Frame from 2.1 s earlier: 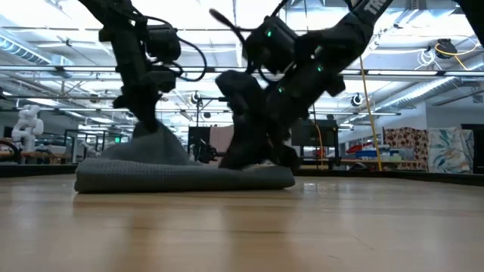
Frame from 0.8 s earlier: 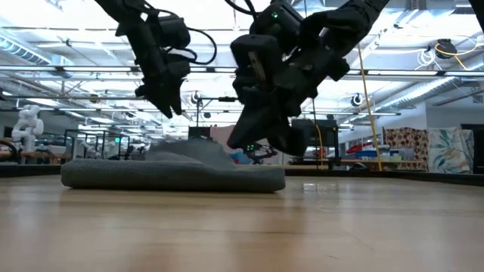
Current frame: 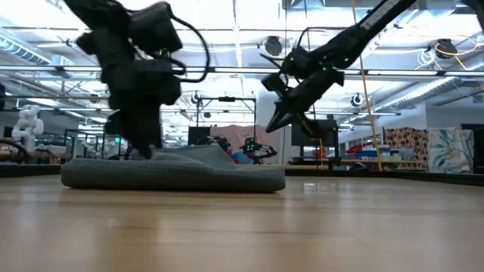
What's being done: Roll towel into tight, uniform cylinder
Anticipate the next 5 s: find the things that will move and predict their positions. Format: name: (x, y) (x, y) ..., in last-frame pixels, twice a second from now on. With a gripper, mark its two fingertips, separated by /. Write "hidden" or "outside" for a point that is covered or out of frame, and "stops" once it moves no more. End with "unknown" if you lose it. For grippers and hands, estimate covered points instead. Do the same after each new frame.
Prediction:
grey waffle-weave towel: (174, 172) (160, 175) (154, 176) (141, 178) (136, 178) (135, 179) (133, 179) (130, 180) (129, 181) (127, 181) (117, 181)
robot's left gripper: (150, 156)/(159, 146) (84, 193)/(86, 187) (75, 195)/(76, 190) (55, 198)/(50, 191) (58, 198)/(50, 192) (59, 198)/(49, 192) (59, 198)/(49, 192) (60, 195)/(51, 189) (98, 116)/(96, 100) (113, 171)/(113, 167) (129, 135)/(128, 128)
robot's right gripper: (265, 132)/(265, 132) (238, 142)/(238, 143) (227, 154)/(235, 160) (222, 158)/(231, 163) (229, 164)/(239, 168) (230, 175)/(234, 177) (245, 161)/(245, 161) (244, 158)/(248, 160) (243, 120)/(256, 126) (198, 127)/(207, 134) (198, 73)/(204, 87)

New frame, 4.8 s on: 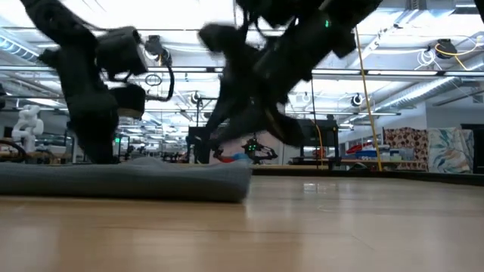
grey waffle-weave towel: (117, 181) (116, 181) (115, 181) (115, 181) (114, 181) (110, 170) (110, 155) (113, 156) (118, 160) (118, 166) (118, 172)
robot's left gripper: (109, 176)/(109, 174) (80, 110)/(65, 91) (35, 93)/outside (47, 147)/outside (43, 177)/outside outside outside outside outside outside outside
robot's right gripper: (201, 134)/(209, 142) outside/(253, 35) (282, 31)/(259, 70) (218, 156)/(217, 154) (210, 200)/(218, 193) (207, 197)/(208, 198) (188, 121)/(188, 123) (194, 135)/(195, 136) (197, 134)/(213, 169) (205, 3)/(226, 101) (199, 94)/(222, 146)

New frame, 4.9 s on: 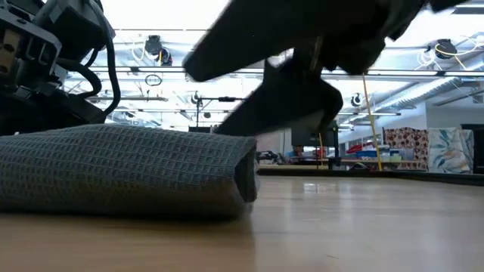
grey waffle-weave towel: (118, 172) (116, 172) (116, 174) (117, 184) (114, 178) (107, 156) (109, 147) (109, 150) (109, 155) (100, 169) (103, 175)
robot's right gripper: (196, 80)/(220, 140) (164, 149)/(189, 180) (178, 182)/(180, 184) (201, 209)/(201, 209) (190, 197)/(190, 198) (151, 130)/(151, 131) (144, 102)/(144, 102) (150, 112)/(150, 112) (151, 115)/(151, 115) (192, 84)/(198, 125) outside/(191, 47)

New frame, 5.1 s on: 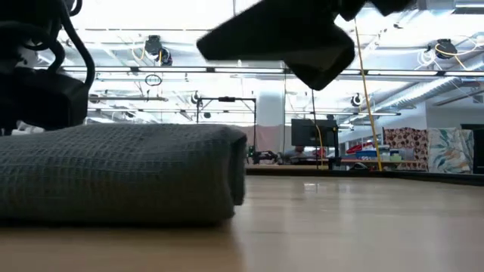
grey waffle-weave towel: (104, 175) (103, 181) (101, 186) (100, 190) (100, 189) (100, 189) (97, 187) (90, 185) (82, 183) (76, 182) (71, 183)
robot's right gripper: outside/(201, 53) (164, 70)/(175, 107) (156, 146)/(173, 156) (153, 211)/(165, 214) (159, 216)/(160, 217) (154, 206)/(155, 207) (158, 210)/(159, 211) (117, 146)/(121, 153) outside/(135, 81) (85, 141)/(143, 165) (86, 138)/(124, 149)

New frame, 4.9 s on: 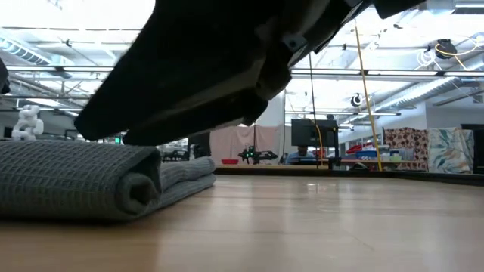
grey waffle-weave towel: (72, 181) (70, 187) (47, 165) (45, 150) (49, 159) (54, 169) (55, 176) (54, 179) (52, 182) (64, 181) (84, 177)
robot's right gripper: (88, 131)/(128, 146) (59, 176)/(100, 188) (28, 116)/(33, 124) (59, 91)/(59, 92) (93, 149)/(93, 149) (98, 162)/(98, 162) (100, 165)/(101, 165) (101, 167)/(101, 167) (72, 155)/(72, 155) (123, 4)/(159, 70) (72, 9)/(137, 95)

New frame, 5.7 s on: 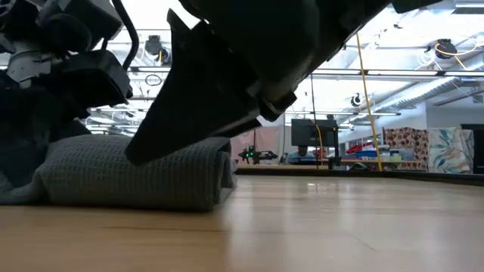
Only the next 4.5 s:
grey waffle-weave towel: (112, 172) (111, 173) (107, 174) (100, 173) (97, 168) (97, 166) (97, 168) (94, 171) (96, 164) (95, 164)
robot's left gripper: (30, 189)/(27, 188) (23, 195)/(20, 193) (18, 193)/(4, 186) (44, 108)/outside outside outside outside outside outside outside
robot's right gripper: (136, 157)/(175, 153) (142, 189)/(174, 186) (148, 205)/(149, 205) (147, 231)/(148, 232) (145, 203)/(146, 204) (150, 201)/(150, 201) (152, 200)/(152, 201) (159, 187)/(171, 208) (156, 68)/(170, 105) (189, 50)/(197, 86)

